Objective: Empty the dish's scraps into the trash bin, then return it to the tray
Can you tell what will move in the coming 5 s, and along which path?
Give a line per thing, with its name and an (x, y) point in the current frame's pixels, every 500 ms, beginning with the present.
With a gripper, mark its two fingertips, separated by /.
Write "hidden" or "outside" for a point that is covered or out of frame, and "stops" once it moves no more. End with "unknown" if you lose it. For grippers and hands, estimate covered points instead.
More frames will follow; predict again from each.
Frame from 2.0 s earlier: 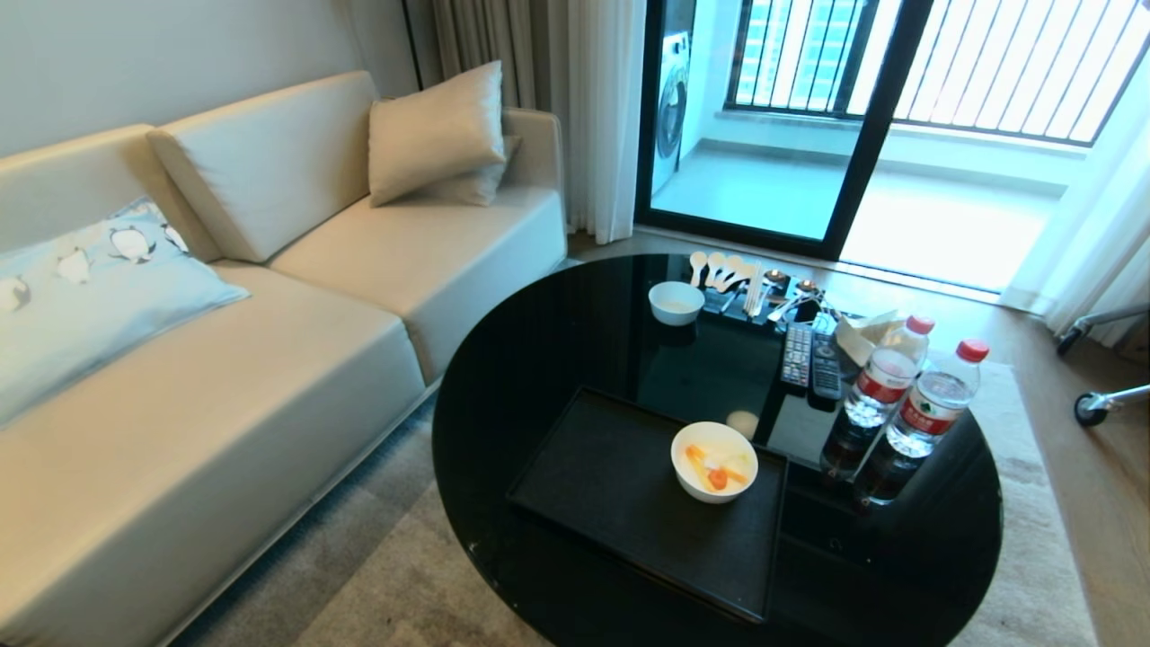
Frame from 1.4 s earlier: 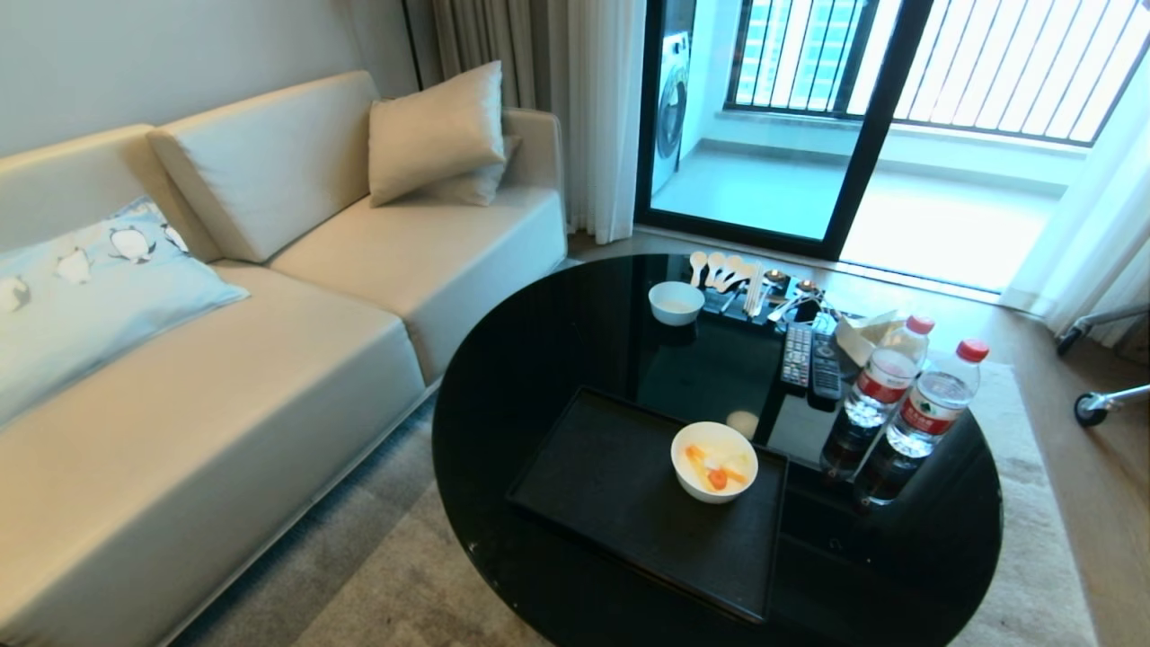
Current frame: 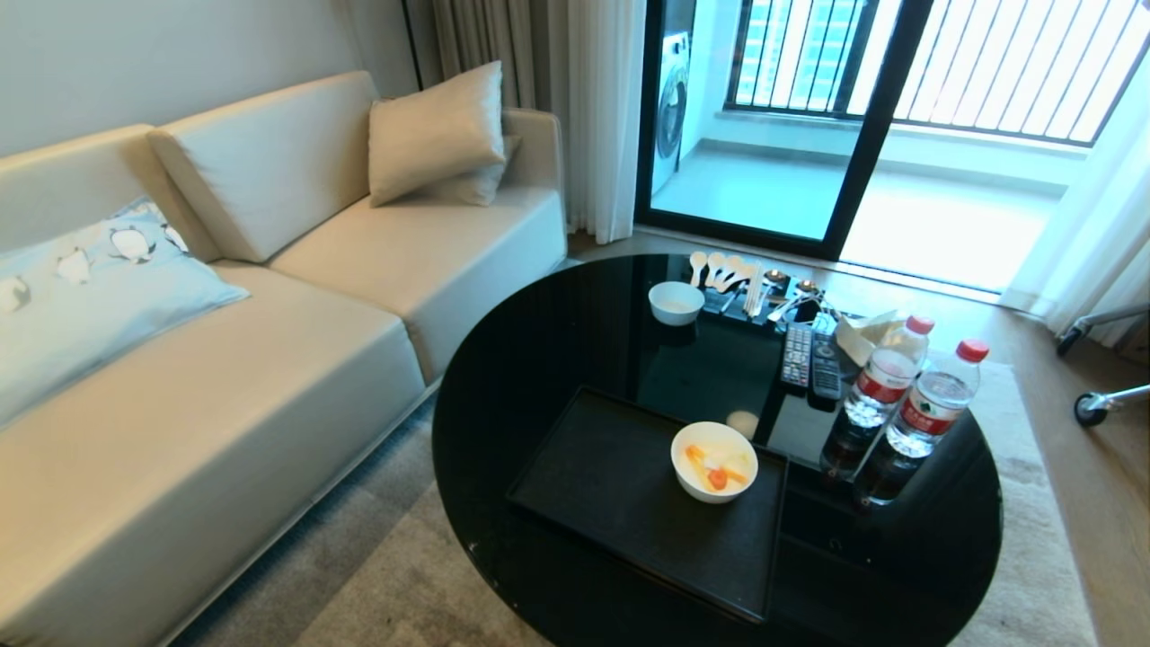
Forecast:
robot's right gripper: outside (1109, 532)/(1111, 530) (1004, 520)/(1006, 518) (918, 516)/(919, 514) (839, 465)/(840, 464) (794, 469)/(796, 469) (742, 466)/(746, 466) (727, 458)/(777, 466) (732, 453)/(797, 466) (746, 468)/(820, 481) (755, 469)/(832, 483)

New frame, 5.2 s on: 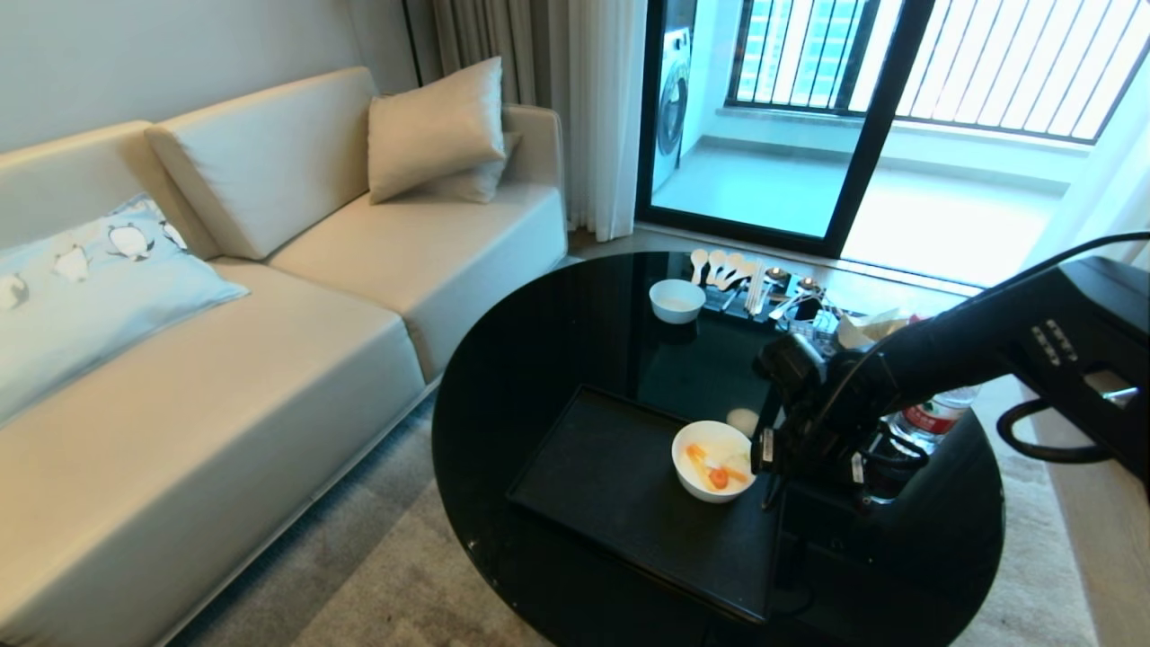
white bowl with food scraps: (713, 462) (713, 462) (713, 462) (713, 462) (713, 462) (714, 464) (718, 471) (721, 479) (732, 478) (755, 468) (822, 475)
robot's right gripper: (755, 472)/(832, 486) (748, 491)/(829, 504) (739, 488)/(820, 501) (728, 482)/(806, 496) (722, 486)/(799, 499) (729, 493)/(791, 504) (758, 498)/(761, 499) (760, 500)/(762, 500) (765, 488)/(766, 489) (800, 480)/(802, 481) (858, 476)/(860, 477)

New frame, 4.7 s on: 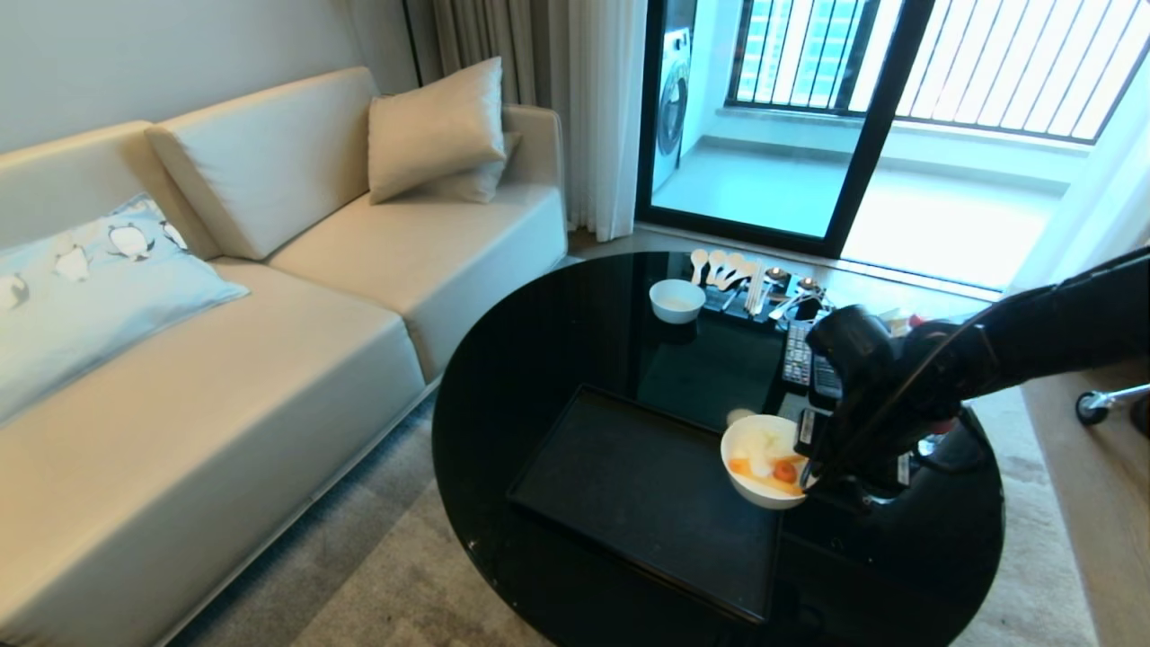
white bowl with food scraps: (769, 462) (868, 487) (958, 572) (1025, 627) (1054, 637) (1060, 630) stops
robot's right gripper: (817, 474)/(819, 474) (915, 505)/(918, 506) (1023, 604)/(1026, 606) outside outside outside outside stops

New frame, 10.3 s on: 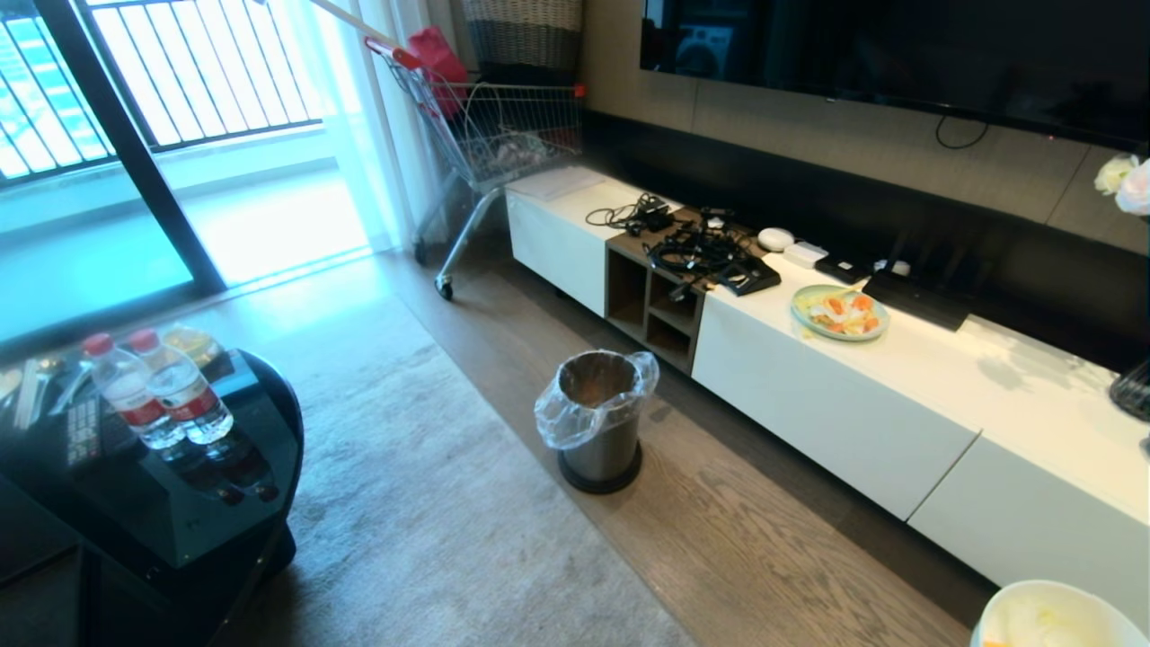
white bowl with food scraps: (1057, 631) (1057, 629) (1057, 631) (1057, 633) (1057, 633) (1060, 631) (1053, 616) (1029, 577) (987, 524) (937, 467) (909, 436)
robot's right gripper: outside outside outside outside outside outside outside (1094, 609)/(1097, 610) (1048, 543)/(1050, 544) (984, 475)/(986, 476) (958, 450)/(961, 451)

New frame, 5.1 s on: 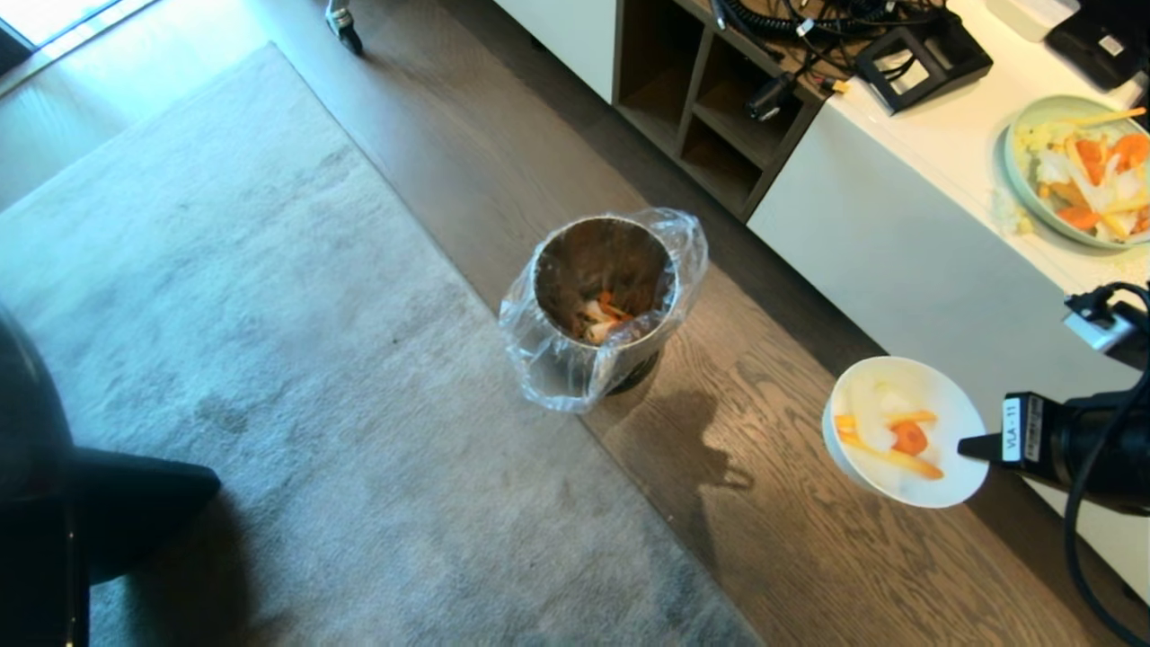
white bowl with food scraps: (906, 431) (905, 391) (907, 377) (903, 326) (827, 246) (735, 174) (677, 142) (662, 124) (660, 107) (653, 76) (638, 56)
robot's right gripper: (958, 448)/(960, 449) (958, 411)/(961, 412) (962, 396)/(964, 397) (963, 345)/(965, 345) (885, 242)/(887, 243) (785, 186)/(787, 186) (719, 140)/(721, 140) (713, 106)/(715, 105) (707, 69)/(710, 67) (708, 26)/(710, 24) (698, 3)/(700, 1)

